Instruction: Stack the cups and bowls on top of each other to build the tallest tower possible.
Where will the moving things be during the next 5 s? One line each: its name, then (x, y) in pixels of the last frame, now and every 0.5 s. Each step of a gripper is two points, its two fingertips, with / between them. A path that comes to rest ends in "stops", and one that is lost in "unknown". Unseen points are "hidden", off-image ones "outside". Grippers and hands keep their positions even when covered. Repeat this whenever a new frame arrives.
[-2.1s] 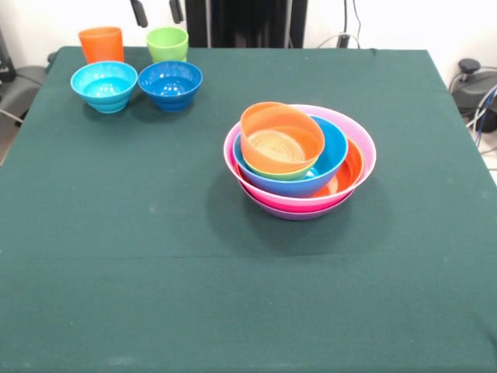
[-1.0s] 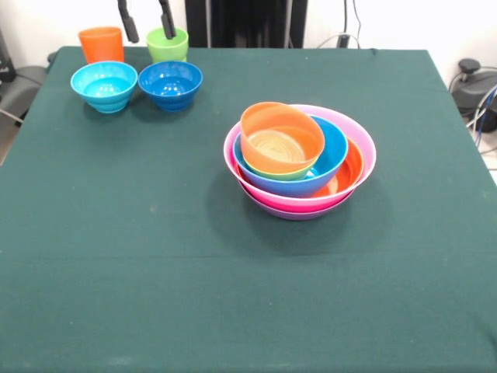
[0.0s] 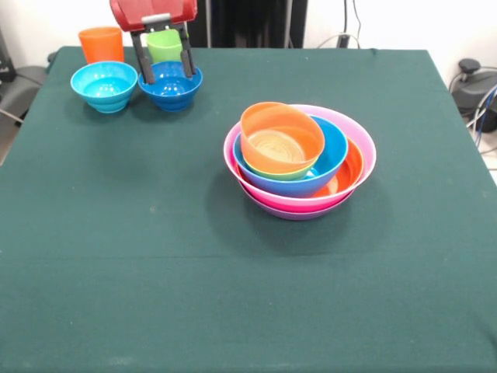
gripper: (187, 74)/(157, 79) (201, 76)/(172, 84) (186, 53)/(156, 58) (153, 16)/(124, 18) (150, 9)/(123, 12) (169, 12)/(143, 18) (156, 11)/(127, 15) (133, 15)/(101, 15) (124, 32)/(93, 29) (129, 38)/(98, 36) (146, 48)/(116, 47)

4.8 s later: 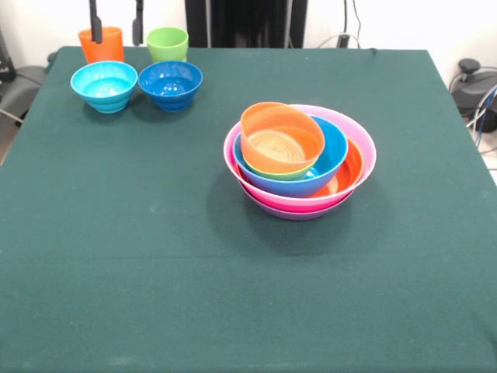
gripper: (137, 44)/(107, 42) (155, 53)/(125, 51) (162, 68)/(132, 66) (175, 82)/(145, 82) (159, 94)/(130, 96) (166, 103)/(140, 107) (173, 101)/(146, 105) (176, 96)/(149, 100) (177, 94)/(151, 98) (171, 92)/(145, 96) (166, 87)/(139, 90)

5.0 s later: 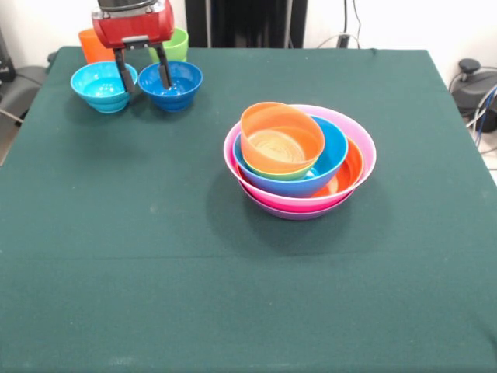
gripper: (166, 87)/(139, 90) (165, 86)/(138, 89) (165, 86)/(137, 89) (164, 85)/(137, 89) (163, 78)/(136, 81) (167, 65)/(140, 69) (166, 56)/(139, 59) (147, 45)/(120, 46) (128, 35)/(99, 34) (130, 38)/(101, 37) (126, 39)/(98, 37)

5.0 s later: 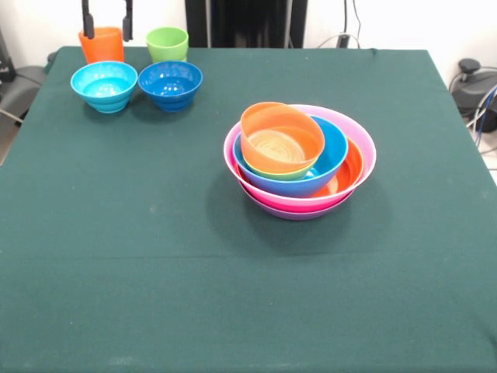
gripper: (125, 39)/(97, 36) (125, 33)/(98, 29) (136, 34)/(109, 31) (146, 40)/(120, 37) (154, 42)/(129, 40) (153, 42)/(128, 39) (151, 42)/(126, 39) (149, 41)/(124, 38) (147, 41)/(122, 37) (158, 45)/(134, 42) (174, 54)/(150, 52)

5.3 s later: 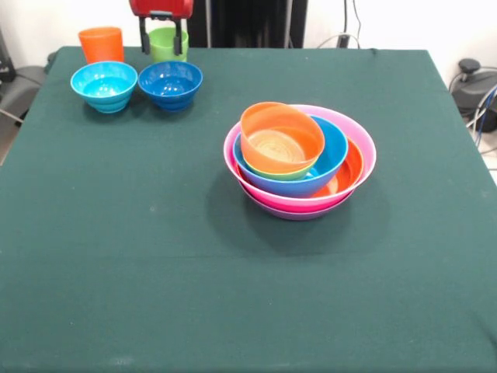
gripper: (177, 55)/(155, 54) (166, 55)/(144, 53) (160, 55)/(137, 53) (169, 57)/(146, 56) (169, 57)/(146, 56) (169, 58)/(146, 56) (173, 68)/(151, 68) (179, 75)/(157, 75) (179, 75)/(158, 74) (175, 73)/(153, 72) (175, 73)/(153, 72)

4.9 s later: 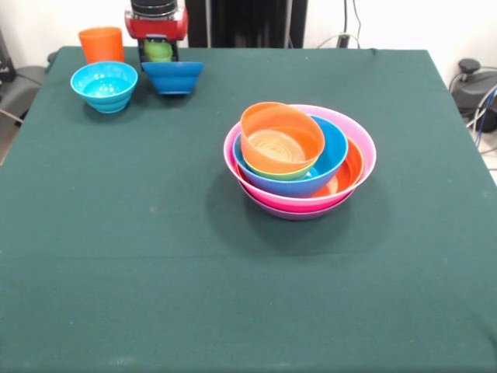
gripper: (175, 73)/(153, 72) (175, 73)/(153, 72) (174, 73)/(152, 72) (173, 73)/(151, 72) (172, 73)/(151, 72) (171, 73)/(150, 72) (170, 73)/(148, 72) (169, 74)/(147, 72) (167, 76)/(145, 73) (162, 75)/(140, 72) (157, 78)/(135, 75)

